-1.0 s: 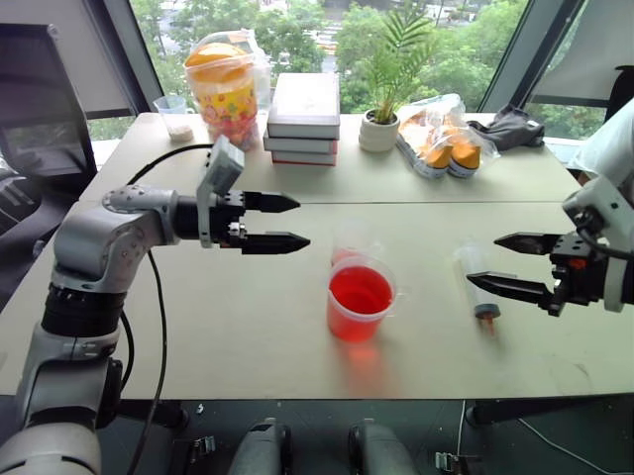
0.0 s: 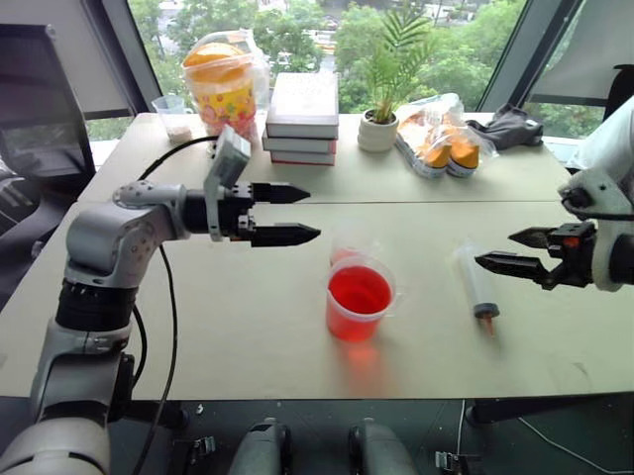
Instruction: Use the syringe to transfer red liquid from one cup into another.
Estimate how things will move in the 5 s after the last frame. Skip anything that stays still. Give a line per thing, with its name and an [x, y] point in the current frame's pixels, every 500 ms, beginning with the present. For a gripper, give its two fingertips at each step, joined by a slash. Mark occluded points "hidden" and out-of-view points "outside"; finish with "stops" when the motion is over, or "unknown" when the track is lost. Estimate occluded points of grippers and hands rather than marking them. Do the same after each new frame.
clear plastic syringe: [477, 281] [477, 281] [481, 281] [462, 247] [410, 168] [369, 240] [367, 241] [371, 237] [374, 233] [373, 228] [370, 213]
left gripper: [321, 232]/[311, 194] [328, 236]/[318, 197] [328, 242]/[316, 203] [327, 234]/[316, 195] [325, 217]/[315, 179] [346, 215]/[340, 174] [376, 211]/[371, 175] [381, 192]/[378, 174] [384, 177]/[381, 169] [382, 166]/[377, 152] [359, 168]/[351, 129]
right gripper: [474, 259]/[508, 237] [465, 263]/[473, 255] [458, 270]/[466, 266] [437, 234]/[452, 230] [390, 154]/[422, 147] [348, 232]/[374, 217] [345, 236]/[371, 219] [348, 229]/[376, 214] [351, 227]/[380, 211] [351, 226]/[379, 211] [346, 215]/[376, 198]

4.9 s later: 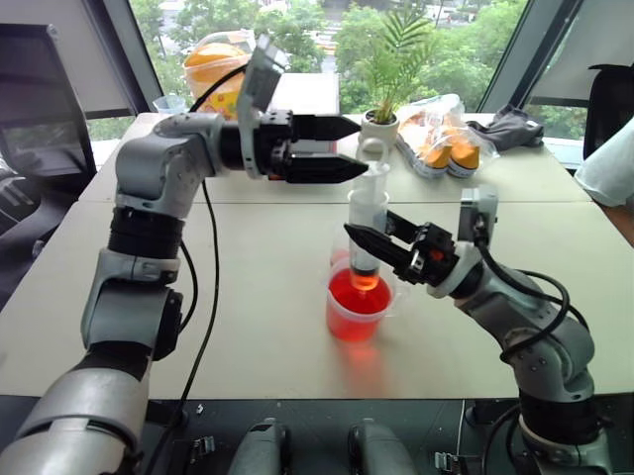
clear plastic syringe: [368, 224] [377, 181] [365, 172] [363, 177] [362, 180] [362, 183] [358, 188] [357, 188] [361, 167] [433, 159] [471, 245]
left gripper: [369, 167]/[362, 128] [332, 168]/[320, 132] [334, 159]/[318, 127] [370, 126]/[349, 97] [373, 122]/[365, 112] [370, 128]/[365, 123] [366, 139]/[361, 133] [363, 152]/[353, 138] [330, 194]/[318, 162] [317, 241]/[309, 201] [321, 252]/[315, 211]
right gripper: [344, 225]/[373, 207] [350, 185]/[382, 169] [344, 172]/[370, 159] [342, 176]/[367, 163] [341, 180]/[366, 166] [341, 181]/[366, 166] [338, 182]/[363, 167] [338, 180]/[363, 166] [343, 159]/[368, 147] [412, 147]/[435, 135] [447, 229]/[460, 222]

